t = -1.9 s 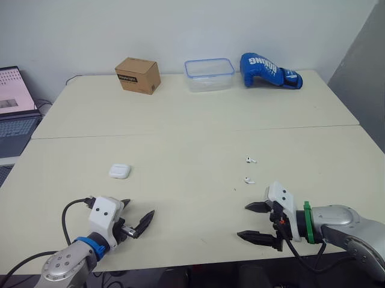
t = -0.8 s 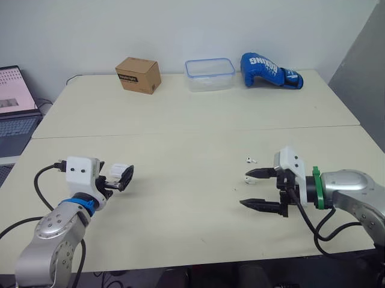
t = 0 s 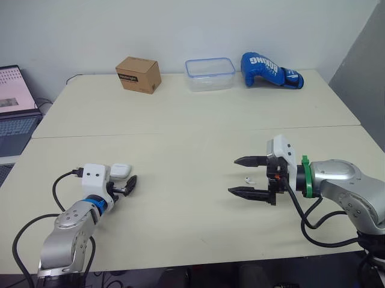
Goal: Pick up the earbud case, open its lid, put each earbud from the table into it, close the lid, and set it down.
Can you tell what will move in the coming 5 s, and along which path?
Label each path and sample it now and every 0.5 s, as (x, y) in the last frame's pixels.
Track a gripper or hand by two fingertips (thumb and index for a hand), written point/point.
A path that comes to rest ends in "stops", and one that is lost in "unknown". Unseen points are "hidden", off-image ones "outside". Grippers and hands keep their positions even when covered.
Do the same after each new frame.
white earbud case: (120, 171) (122, 170) (123, 170) (124, 170) (125, 171) (124, 173) (156, 149) (171, 150) (186, 151) (202, 152) (202, 152)
left gripper: (108, 174)/(136, 175) (111, 172)/(138, 173) (112, 170)/(139, 173) (114, 168)/(138, 172) (117, 168)/(136, 173) (114, 170)/(134, 175) (152, 140)/(165, 156) (168, 140)/(179, 159) (185, 140)/(192, 162) (202, 140)/(206, 164) (202, 139)/(208, 164)
right gripper: (233, 162)/(228, 190) (229, 160)/(224, 190) (229, 159)/(223, 189) (229, 161)/(223, 190) (230, 161)/(224, 191) (230, 160)/(224, 190) (234, 159)/(227, 181) (222, 158)/(217, 174) (210, 157)/(206, 166) (199, 156)/(196, 159) (201, 155)/(199, 159)
human hand: outside outside outside outside (32, 127)/(38, 123) (25, 151)/(31, 148) (24, 150)/(30, 147) (19, 141)/(25, 139) (14, 132)/(21, 130) (8, 124)/(16, 122) (2, 118)/(8, 121)

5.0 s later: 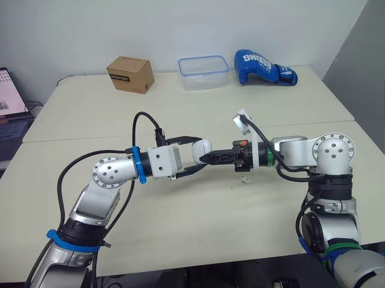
white earbud case: (202, 152) (199, 156) (215, 170) (208, 176) (201, 177) (200, 177) (199, 176) (198, 176) (200, 168) (203, 158) (203, 156)
left gripper: (202, 139)/(208, 164) (202, 138)/(209, 172) (184, 157)/(191, 182) (192, 161)/(196, 188) (196, 169)/(198, 182) (194, 171)/(197, 182) (194, 170)/(196, 181) (192, 171)/(195, 181) (194, 165)/(197, 174) (197, 156)/(201, 164) (197, 156)/(200, 163)
right gripper: (201, 155)/(199, 159) (199, 160)/(197, 163) (219, 168)/(215, 178) (213, 171)/(211, 184) (205, 171)/(204, 184) (205, 171)/(203, 184) (205, 169)/(203, 183) (207, 165)/(207, 181) (211, 158)/(209, 174) (216, 150)/(210, 165) (213, 147)/(207, 161)

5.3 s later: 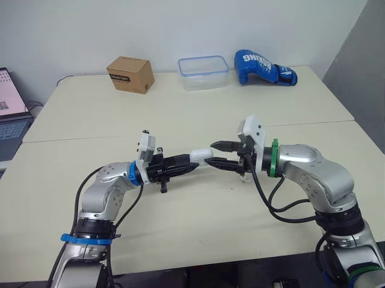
white earbud case: (202, 157) (201, 157) (200, 157) (193, 154) (192, 156) (192, 157) (193, 157) (194, 158) stops
white earbud: (246, 179) (246, 179) (246, 179) (246, 179) (246, 179) (246, 180) (246, 180) (261, 184) hidden hidden hidden
left gripper: (196, 157)/(199, 164) (194, 158)/(198, 166) (193, 159)/(197, 167) (187, 156)/(191, 163) (186, 157)/(190, 165) (186, 158)/(190, 167) (186, 158)/(190, 167) (187, 159)/(191, 168) stops
right gripper: (210, 145)/(204, 160) (216, 143)/(211, 158) (223, 140)/(218, 155) (240, 160)/(238, 175) (242, 170)/(241, 185) (241, 176)/(240, 186) (241, 178)/(241, 185) (256, 182)/(257, 189) (268, 185)/(270, 195) (271, 185)/(274, 201) (271, 186)/(274, 202)

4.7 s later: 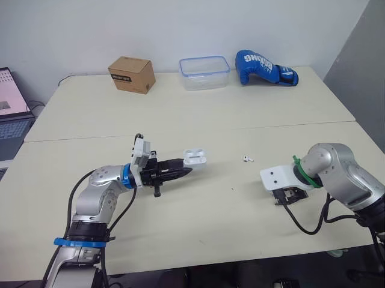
white earbud case: (195, 159) (196, 159) (196, 159) (196, 158) (196, 157) (195, 155) (195, 153) (194, 151) (195, 148) (196, 144) (196, 144)
white earbud: hidden hidden hidden hidden hidden (253, 176) (238, 167) (213, 151) (195, 141) (190, 140) (190, 138)
left gripper: (189, 161)/(193, 169) (189, 161)/(194, 169) (190, 161)/(194, 169) (190, 160)/(194, 169) (189, 159)/(194, 167) (189, 157)/(193, 165) (189, 155)/(193, 163) (188, 153)/(193, 161) (188, 150)/(193, 158) (189, 146)/(194, 154) (190, 146)/(195, 154)
right gripper: (273, 185)/(276, 203) (270, 187)/(273, 201) (267, 188)/(270, 200) (264, 187)/(266, 196) (258, 181)/(260, 190) (253, 176)/(253, 184) (236, 164)/(235, 171) (211, 148)/(209, 153) (194, 138)/(191, 142) (189, 138)/(185, 142) (188, 136)/(184, 140)

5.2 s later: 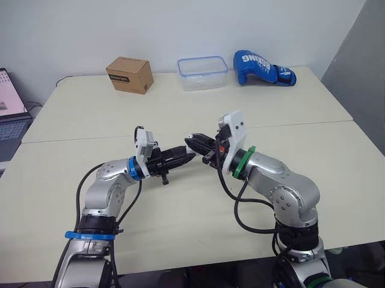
white earbud case: (197, 145) (197, 143) (198, 140) (197, 138) (195, 137) (191, 142) (186, 150) (187, 150) stops
white earbud: (191, 137) (191, 138) (193, 137) (193, 136) (191, 136) (186, 141) (181, 149) (182, 149) (183, 150) stops
white earbud: hidden hidden hidden hidden hidden (247, 159) (249, 160) (257, 164) (265, 168) (268, 175) (270, 177)
left gripper: (191, 147)/(196, 155) (191, 145)/(196, 152) (191, 142)/(196, 149) (190, 139)/(195, 147) (188, 138)/(193, 146) (183, 144)/(188, 151) (179, 151)/(184, 159) (179, 151)/(184, 159) stops
right gripper: (189, 135)/(185, 139) (189, 136)/(185, 140) (193, 135)/(183, 143) (201, 131)/(185, 143) (216, 124)/(206, 141) (245, 146)/(239, 161) (249, 153)/(243, 166) (256, 158)/(252, 169) (264, 164)/(262, 172) (267, 172)/(267, 179) (270, 172)/(273, 185)

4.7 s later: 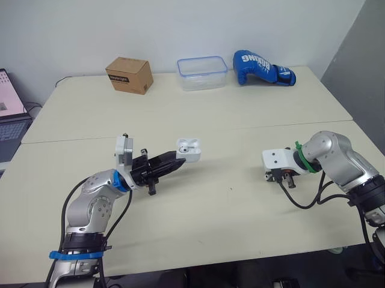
white earbud: (268, 176) (271, 178) hidden hidden hidden hidden hidden hidden (231, 161) (218, 150) (206, 139)
right gripper: (266, 173)/(267, 181) (273, 172)/(276, 188) (269, 171)/(272, 188) (265, 170)/(268, 187) (262, 170)/(265, 186) (261, 172)/(264, 184) (261, 174)/(263, 183) (253, 171)/(253, 179) (231, 159)/(227, 165) (218, 147)/(214, 154) (205, 136)/(201, 142)

